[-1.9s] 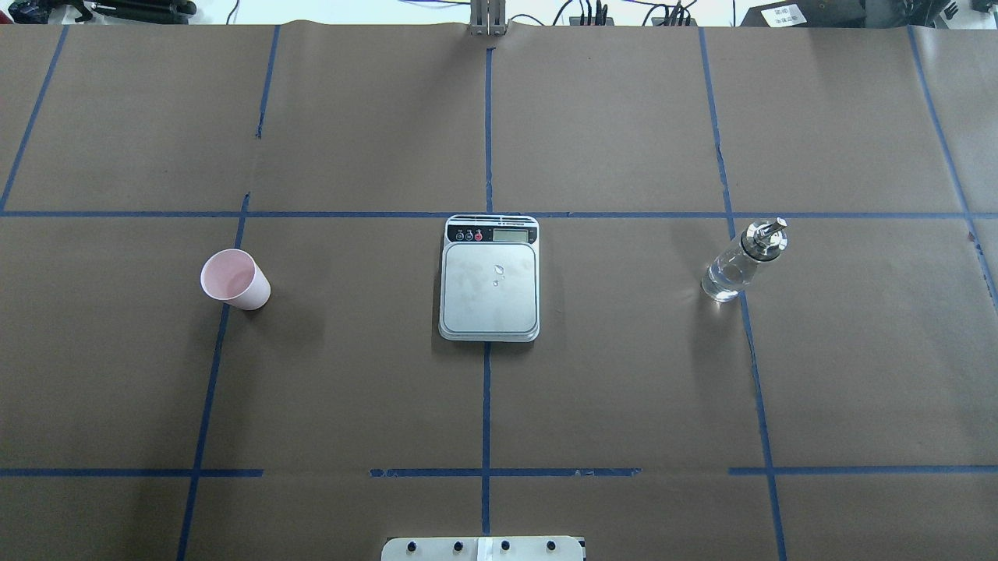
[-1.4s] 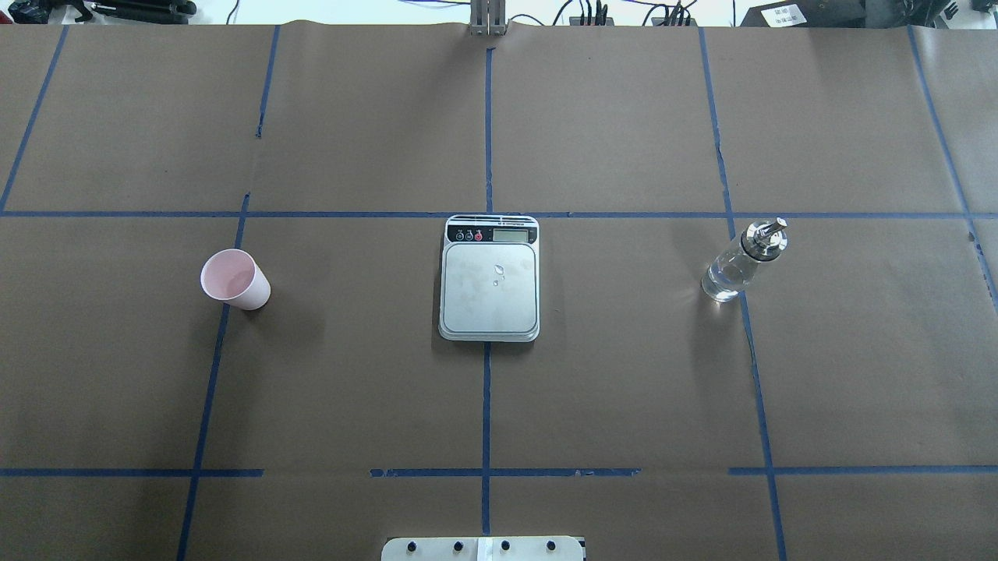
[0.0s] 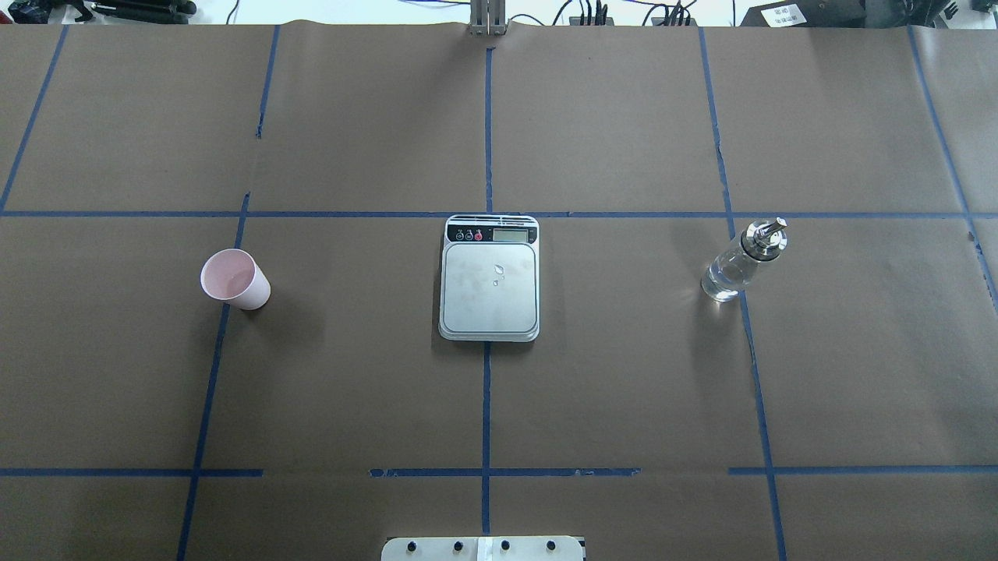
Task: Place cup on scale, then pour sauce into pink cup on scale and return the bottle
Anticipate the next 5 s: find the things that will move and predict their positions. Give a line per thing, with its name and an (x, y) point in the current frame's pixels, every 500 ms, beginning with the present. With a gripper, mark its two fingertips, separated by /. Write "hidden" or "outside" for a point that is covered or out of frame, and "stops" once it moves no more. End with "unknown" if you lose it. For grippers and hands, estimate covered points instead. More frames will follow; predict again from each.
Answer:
pink cup: (235, 279) (235, 279) (235, 279) (235, 279) (234, 279) (234, 280) (245, 276) (299, 261) (392, 248) (440, 246) (458, 245)
robot's left gripper: outside (52, 174)/(106, 179) (164, 226)/(207, 227) (187, 256)/(226, 259) (196, 271)/(229, 274) (205, 277)/(207, 277) (209, 275)/(211, 275) (263, 253)/(265, 254) (366, 245)/(368, 245) (429, 239)/(431, 239) (448, 235)/(450, 235)

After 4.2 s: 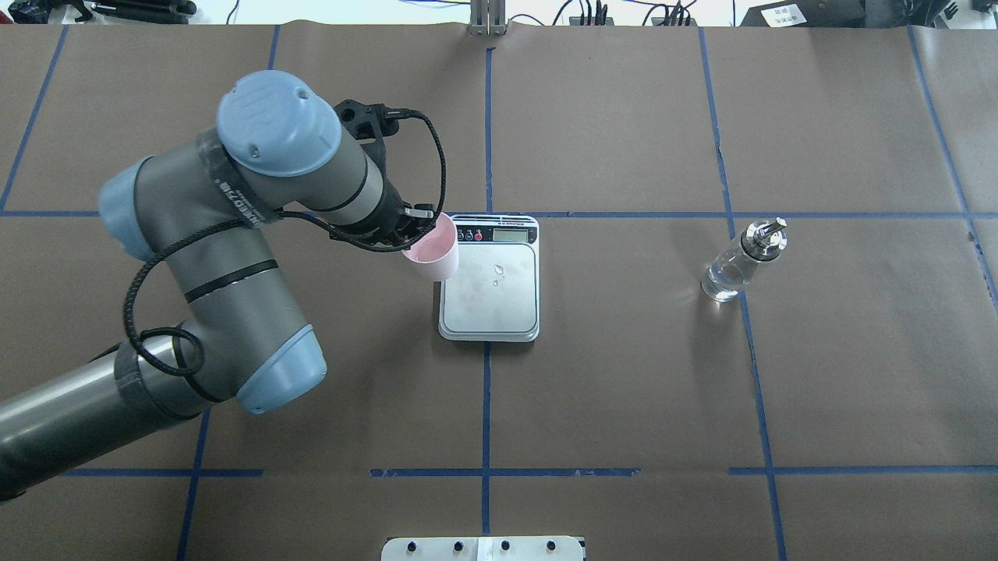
pink cup: (430, 246) (448, 246) (466, 245) (479, 245) stops
robot's left gripper: (402, 243)/(404, 243) (440, 236)/(442, 236) (450, 236)/(452, 236) (453, 240)/(455, 239) (437, 241)/(471, 237) (382, 241)/(444, 244) (230, 192)/(293, 215) (39, 137)/(105, 169) outside/(12, 153) outside/(3, 152) outside/(4, 151)
robot's right gripper: outside outside outside outside outside outside outside (967, 194)/outside (887, 222)/(946, 220) (818, 241)/(882, 237) (775, 272)/(840, 266)

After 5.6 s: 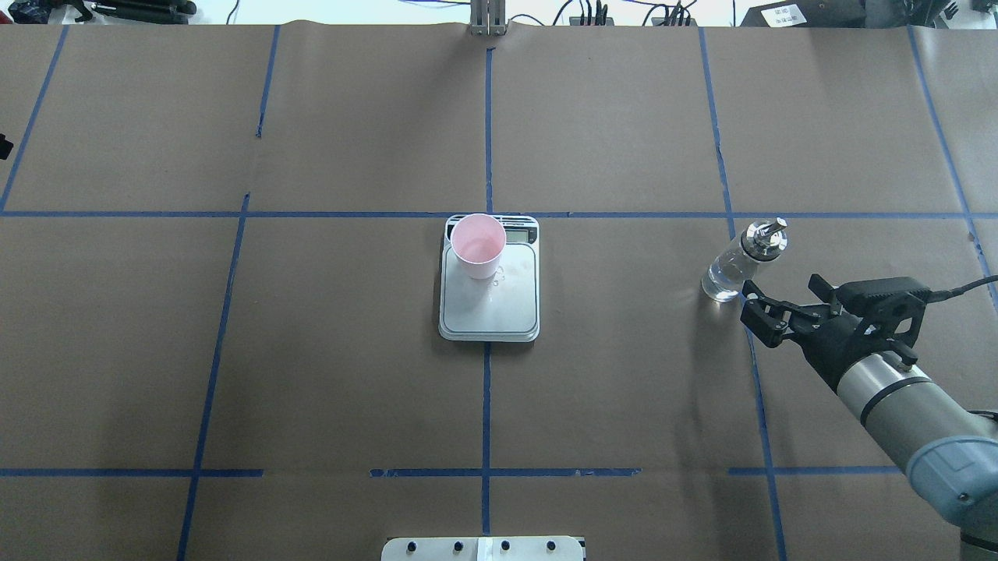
clear glass bottle with metal spout: (742, 260) (742, 260) (742, 260) (745, 259) (749, 257) (750, 256) (747, 254) (742, 250) (739, 241) (737, 229) (706, 215)
robot's left gripper: outside/(4, 150) outside/(5, 149) outside/(5, 148) outside/(6, 147) outside/(5, 148) outside/(3, 150) outside/(3, 151) outside/(3, 151) outside/(3, 151) outside outside
robot's right gripper: (747, 284)/(808, 279) (718, 283)/(777, 278) (715, 287)/(774, 281) (719, 281)/(777, 276) (720, 272)/(779, 268) (711, 263)/(768, 260) (708, 253)/(762, 251) (705, 246)/(745, 244) (705, 232)/(747, 228) (705, 223)/(749, 215) (686, 216)/(730, 200)

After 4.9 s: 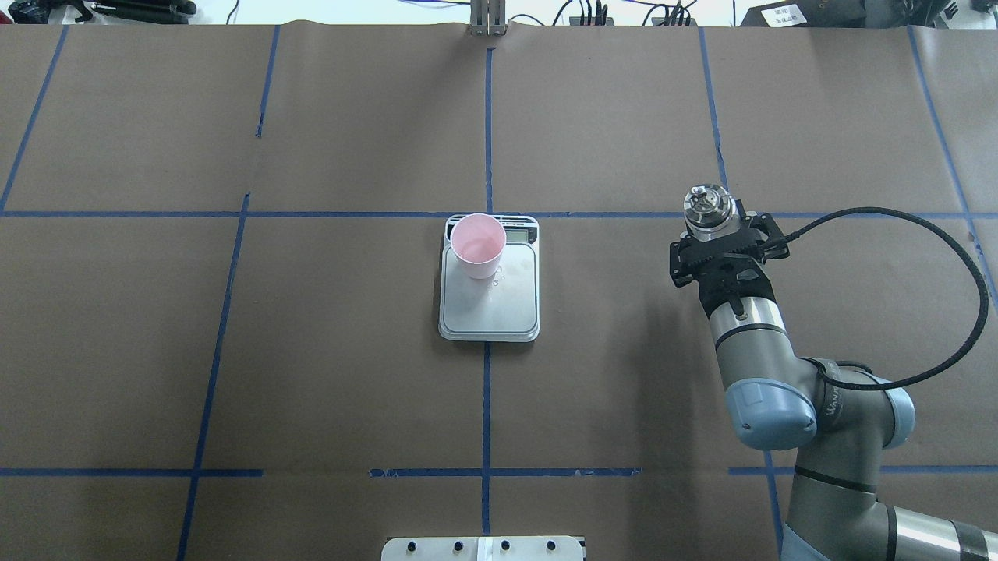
clear glass bottle with metal spout: (713, 218) (678, 204) (654, 197) (630, 210) (607, 224) (594, 226) (591, 217) (589, 212) (587, 208) (584, 204) (579, 203)
robot's right gripper: (691, 218)/(735, 204) (664, 207)/(706, 188) (648, 201)/(685, 177) (635, 213)/(664, 186) (611, 228)/(635, 201) (607, 226)/(628, 199) (605, 215)/(624, 188) (606, 204)/(622, 176) (617, 203)/(631, 175) (605, 200)/(617, 173) (601, 197)/(610, 169)

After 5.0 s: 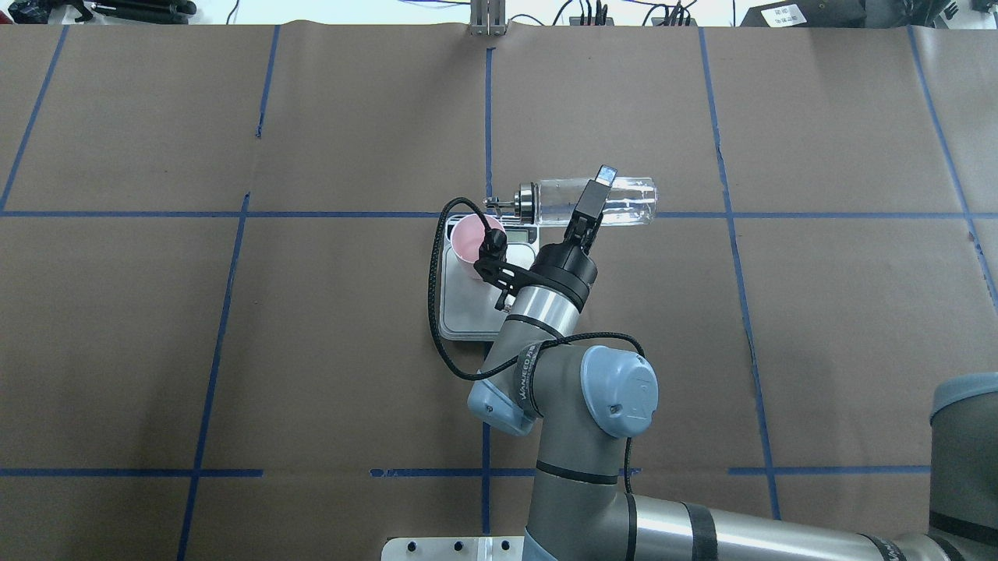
clear glass bottle with metal spout: (579, 203) (580, 198) (586, 188) (592, 181) (593, 182) (595, 183) (596, 183) (597, 184) (596, 190) (590, 204) (586, 219)
robot's right gripper: (601, 196)/(610, 169) (603, 191)/(610, 164) (606, 178)/(613, 151) (613, 173)/(619, 147) (615, 174)/(621, 148) (614, 173)/(619, 148) (612, 174)/(618, 149) (615, 174)/(625, 149) (610, 181)/(628, 156) (602, 202)/(634, 177) (578, 222)/(623, 199)

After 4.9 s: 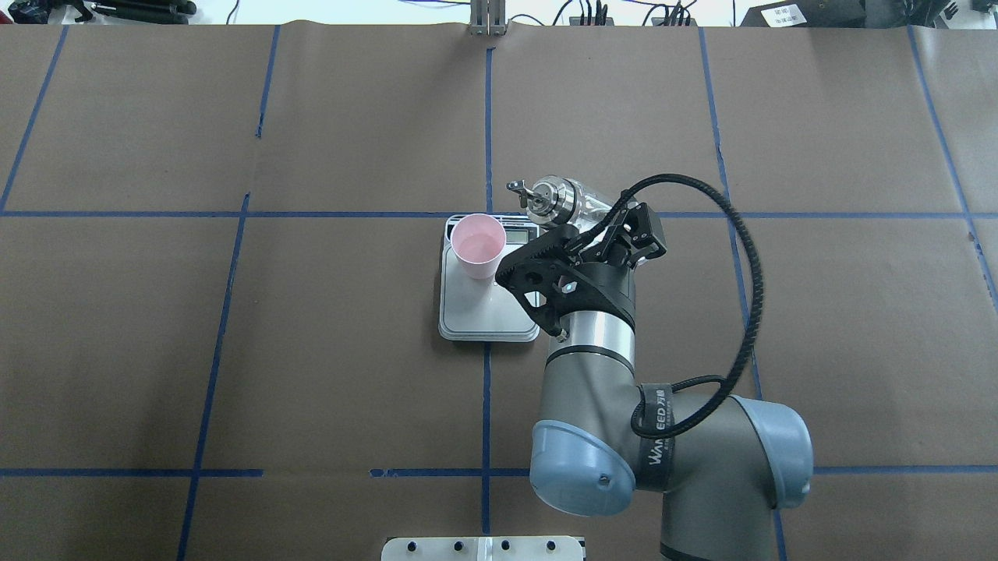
clear glass bottle with metal spout: (582, 217) (605, 227) (645, 243) (707, 264) (740, 274) (742, 275) (744, 275) (745, 276) (745, 276) (741, 272) (736, 268)
robot's right gripper: (583, 220)/(626, 196) (576, 231)/(626, 212) (605, 243)/(655, 229) (658, 263)/(702, 253) (701, 271)/(741, 262) (716, 270)/(756, 262) (712, 269)/(752, 262) (712, 270)/(751, 263) (712, 271)/(751, 264) (705, 270)/(744, 264) (690, 275)/(744, 267)

